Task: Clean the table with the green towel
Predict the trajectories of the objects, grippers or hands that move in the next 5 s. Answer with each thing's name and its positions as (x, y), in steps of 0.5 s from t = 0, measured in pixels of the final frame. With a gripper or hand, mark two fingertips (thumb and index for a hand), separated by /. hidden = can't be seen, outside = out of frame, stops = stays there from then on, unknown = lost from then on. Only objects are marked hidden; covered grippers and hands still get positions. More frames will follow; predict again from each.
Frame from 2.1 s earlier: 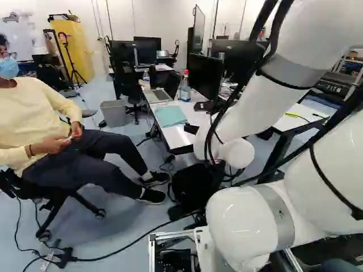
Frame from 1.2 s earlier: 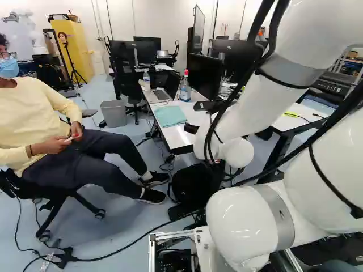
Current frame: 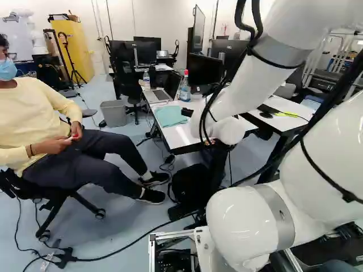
white marker with red cap: (68, 139) (68, 139) (67, 140) (66, 140) (65, 141) (64, 141) (63, 142) (63, 143) (62, 147) (63, 151) (63, 151)
human hand on the left: (67, 138)/(72, 142) (67, 138)/(72, 142) (67, 138)/(71, 143) (67, 138)/(71, 143) (67, 137)/(70, 143) (67, 137)/(70, 143) (67, 136)/(70, 143) (68, 139)/(70, 144) (69, 145)/(70, 149) (69, 150)/(72, 154) (70, 151)/(72, 155)
human hand on the right: (73, 135)/(76, 139) (73, 135)/(76, 139) (72, 136)/(75, 140) (71, 136)/(73, 140) (69, 136)/(72, 141) (67, 136)/(70, 142) (65, 137)/(68, 143) (63, 139)/(67, 145) (62, 142)/(67, 147) (61, 144)/(67, 149) (60, 145)/(67, 150)
robot's right gripper: (184, 109)/(208, 108) (180, 105)/(203, 104) (176, 102)/(198, 101) (171, 102)/(192, 101) (166, 102)/(186, 101) (162, 103)/(182, 102) (162, 104)/(181, 103) (162, 102)/(181, 102) (161, 105)/(180, 104) (161, 109)/(180, 108) (160, 111)/(179, 109)

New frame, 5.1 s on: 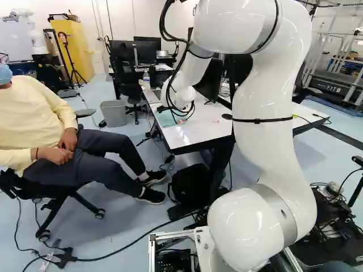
green towel: (171, 116) (171, 116) (171, 116) (171, 115) (171, 115) (171, 114) (171, 113) (172, 111) (173, 109) (177, 110) (182, 113)
white marker with red cap: (63, 151) (66, 152) (74, 154) (76, 154) (77, 154) (79, 153) (85, 154) (86, 162) (86, 165) stops
human hand on the left: (70, 151)/(73, 155) (71, 151)/(75, 154) (78, 151)/(81, 154) (77, 153)/(80, 157) (77, 153)/(79, 157) (80, 152)/(86, 157) (91, 150)/(94, 156) (96, 154)/(96, 161) (96, 159)/(94, 166) stops
human hand on the right: (60, 145)/(67, 150) (70, 144)/(73, 148) (83, 146)/(86, 150) (95, 150)/(96, 154) (98, 146)/(99, 150) (99, 138)/(103, 143) (105, 136)/(109, 141) (110, 140)/(116, 146) (112, 147)/(121, 151) stops
robot's right gripper: (160, 112)/(179, 109) (160, 114)/(179, 111) (160, 115)/(179, 112) (166, 114)/(172, 113) (168, 114)/(170, 114) (168, 110)/(170, 109) (168, 105)/(170, 105) (169, 103)/(171, 103) (170, 102)/(173, 101) (174, 101)/(177, 101) (179, 104)/(182, 104)

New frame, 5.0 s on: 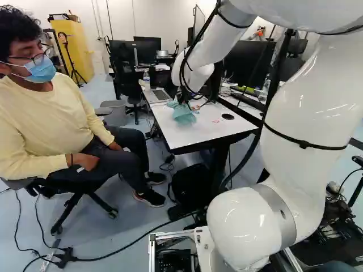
green towel: (182, 113) (186, 115) (190, 117) (195, 117) (200, 118) (204, 118) (206, 119) (205, 121) (204, 122) stops
white marker with red cap: (86, 165) (90, 166) (93, 167) (92, 165) (87, 171) (82, 175) (84, 174) (90, 172) (89, 174) (87, 176) (86, 177)
human hand on the left: (98, 158)/(95, 165) (102, 157)/(99, 165) (107, 156)/(102, 164) (105, 157)/(102, 163) (98, 163)/(96, 169) (91, 169)/(91, 175) (94, 168)/(93, 174) (100, 166)/(99, 172) (98, 168)/(98, 175) (96, 170)/(97, 177) (95, 172)/(96, 179)
human hand on the right: (112, 149)/(122, 152) (111, 139)/(119, 144) (110, 129)/(115, 136) (112, 123)/(116, 129) (110, 125)/(114, 132) (108, 130)/(112, 137) (108, 131)/(113, 137) (109, 131)/(115, 137) (110, 134)/(116, 140) (112, 137)/(118, 142) (112, 138)/(119, 144)
robot's right gripper: (179, 104)/(182, 104) (183, 106)/(186, 106) (187, 108)/(190, 108) (191, 109)/(194, 108) (197, 106)/(200, 106) (201, 109)/(205, 109) (202, 108)/(205, 108) (201, 110)/(204, 110) (200, 111)/(203, 111) (199, 114)/(202, 114) (199, 118)/(202, 118)

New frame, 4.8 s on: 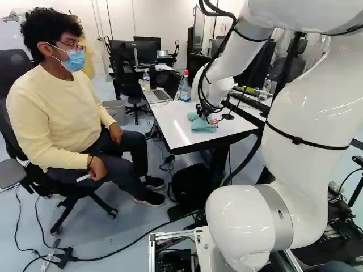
green towel: (202, 123) (202, 123) (202, 123) (203, 124) (206, 125) (213, 127) (220, 126) (218, 122) (212, 120) (206, 122) (205, 124)
robot's right gripper: (199, 116)/(202, 116) (199, 118)/(202, 118) (199, 120)/(202, 120) (199, 122)/(202, 122) (202, 123)/(205, 123) (211, 125)/(214, 125) (217, 123)/(220, 123) (215, 119)/(218, 119) (207, 117)/(210, 117) (200, 118)/(203, 118) (198, 122)/(201, 122)

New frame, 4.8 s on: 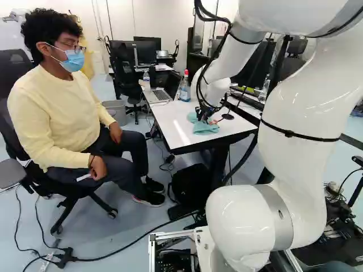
green towel: (203, 124) (207, 126) (214, 125) (214, 123) (211, 119) (206, 120) (205, 120) (205, 121) (206, 121) (207, 123) (207, 126)
robot's right gripper: (198, 121)/(201, 121) (203, 123)/(206, 123) (211, 122)/(214, 122) (213, 119)/(216, 119) (207, 116)/(210, 116) (200, 116)/(203, 116) (202, 119)/(205, 119) (202, 119)/(205, 119) (203, 116)/(205, 116) stops

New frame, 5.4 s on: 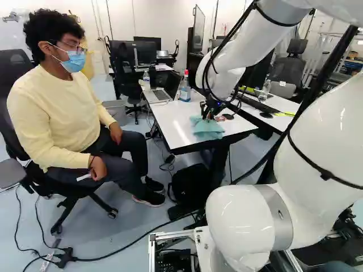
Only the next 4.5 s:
green towel: (207, 128) (207, 129) (205, 125) (197, 120) (188, 116) (179, 113) (172, 112) (171, 113) (170, 118) (170, 118)
white marker with red cap: (86, 177) (86, 177) (86, 177) (86, 177) (86, 177) (86, 176) (84, 177) (84, 175) (84, 172) (76, 169)
human hand on the left: (95, 172)/(96, 179) (95, 172)/(96, 179) (95, 172)/(96, 179) (95, 172)/(96, 179) (95, 172)/(96, 179) (94, 171)/(95, 179) (93, 169)/(90, 177) (93, 167)/(89, 175) (93, 165)/(90, 173) (86, 163)/(82, 171)
human hand on the right: (112, 138)/(119, 144) (112, 138)/(119, 144) (112, 138)/(119, 144) (112, 138)/(119, 144) (112, 138)/(119, 144) (112, 138)/(119, 144) (112, 138)/(118, 144) (110, 137)/(116, 143) (108, 137)/(114, 143) (95, 134)/(102, 140)
robot's right gripper: (203, 120)/(206, 120) (203, 120)/(206, 120) (202, 117)/(205, 117) (193, 112)/(196, 111) (184, 108)/(187, 108) (175, 105)/(178, 105) (168, 104)/(171, 104) (167, 104)/(170, 104) (160, 104)/(178, 102) (159, 104)/(179, 101)

